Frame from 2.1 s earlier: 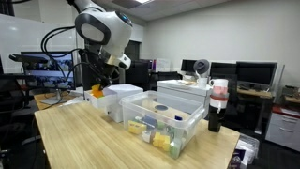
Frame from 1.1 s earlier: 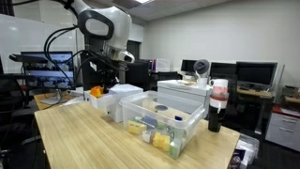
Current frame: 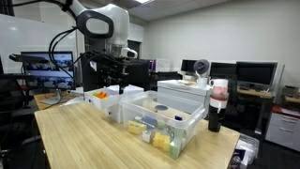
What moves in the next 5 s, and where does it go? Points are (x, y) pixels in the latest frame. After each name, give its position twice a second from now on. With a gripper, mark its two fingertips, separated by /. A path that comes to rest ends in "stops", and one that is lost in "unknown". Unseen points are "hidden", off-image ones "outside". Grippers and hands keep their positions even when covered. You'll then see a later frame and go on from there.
orange toy block: (102, 96) (100, 95) (98, 94) (97, 94) (97, 94) (96, 94) (96, 94) stops
gripper: (120, 94)/(108, 87) (116, 95)/(107, 90) (111, 93)/(108, 92) (109, 90)/(108, 90) (103, 90)/(103, 90) (103, 91)/(103, 90) (103, 91)/(103, 91) (102, 92)/(102, 92) (102, 92)/(101, 91) (101, 92)/(100, 92) (99, 86)/(99, 86)

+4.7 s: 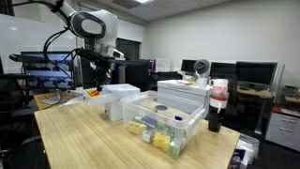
orange toy block: (94, 94) (94, 94) (94, 94) (94, 94) (97, 94) (103, 93) (108, 91) stops
white drawer cabinet: (121, 101) (121, 101) (121, 101) (121, 101) (123, 101) (127, 100) (130, 99) stops
translucent white drawer: (98, 97) (98, 97) (98, 97) (98, 97) (101, 96) (108, 95) (113, 94) stops
gripper: (99, 91)/(99, 91) (96, 84)/(96, 83) (82, 83)/(82, 83) (76, 94)/(75, 94) (85, 101)/(85, 101) (94, 99)/(93, 99) (101, 96)/(100, 96) (93, 96)/(92, 96) (102, 92)/(101, 92) (108, 88)/(108, 88) (104, 89)/(103, 89)

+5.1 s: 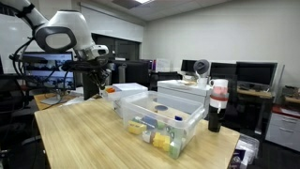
orange toy block: (110, 91) (111, 91) (116, 90) (119, 89) (119, 89) (121, 89) (125, 89) (128, 88) (130, 88) stops
white drawer cabinet: (130, 99) (130, 99) (133, 98) (134, 98) (134, 98) (135, 98) (137, 97) (139, 96) stops
translucent white drawer: (115, 93) (115, 93) (122, 92) (125, 92) (126, 92) (127, 91) (129, 91) (132, 90) stops
gripper: (103, 89)/(103, 89) (99, 90)/(98, 90) (107, 95)/(106, 95) (113, 88)/(112, 88) (113, 88)/(112, 88) (111, 92)/(111, 92) (120, 94)/(119, 94) (122, 92)/(121, 92) (126, 91)/(125, 91) (127, 80)/(126, 80) (129, 84)/(128, 84)

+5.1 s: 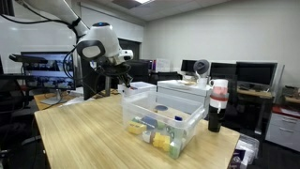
gripper: (129, 87)/(128, 87) (130, 89)/(130, 89) (131, 84)/(130, 84) (128, 81)/(128, 81) (127, 87)/(126, 86) (127, 92)/(127, 92) (132, 94)/(131, 94) (130, 88)/(130, 88) (132, 84)/(131, 84) (130, 88)/(130, 88) (129, 90)/(127, 89)

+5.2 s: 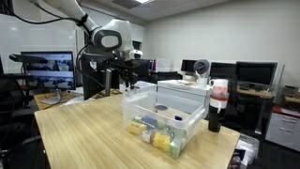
orange toy block: (135, 88) (135, 87) (135, 88) (133, 88) (130, 88) (127, 89) (124, 89) stops
white drawer cabinet: (142, 95) (142, 95) (142, 95) (141, 96) (139, 96) (137, 96) (134, 97) stops
translucent white drawer: (135, 89) (136, 89) (136, 89) (134, 90) (132, 90) (130, 91) (126, 91) stops
gripper: (132, 89)/(128, 87) (137, 87)/(127, 83) (140, 89)/(130, 86) (140, 90)/(130, 87) (138, 91)/(128, 87) (132, 93)/(123, 88) (128, 93)/(119, 88) (129, 92)/(120, 87) (129, 90)/(119, 84) (126, 88)/(121, 86) (123, 85)/(122, 85)

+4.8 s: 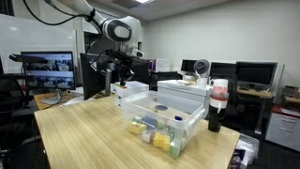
orange toy block: (123, 88) (123, 88) (122, 88) (115, 89) (108, 89) (108, 90) (121, 89) (125, 89) (124, 89) (122, 89) (121, 89)
white drawer cabinet: (133, 95) (133, 95) (132, 95) (128, 97) (125, 100) (125, 100) (133, 98) stops
translucent white drawer: (126, 89) (126, 89) (124, 89) (119, 91) (114, 93) (114, 93) (125, 91) (128, 90) (128, 90) (126, 91) (125, 91)
gripper: (123, 86)/(122, 85) (122, 87)/(122, 87) (121, 87)/(120, 87) (112, 88)/(111, 88) (104, 89)/(104, 89) (105, 90)/(105, 89) (121, 89)/(120, 89) (127, 89)/(123, 88) (129, 91)/(118, 89) (127, 93)/(121, 92) (126, 94)/(120, 93)

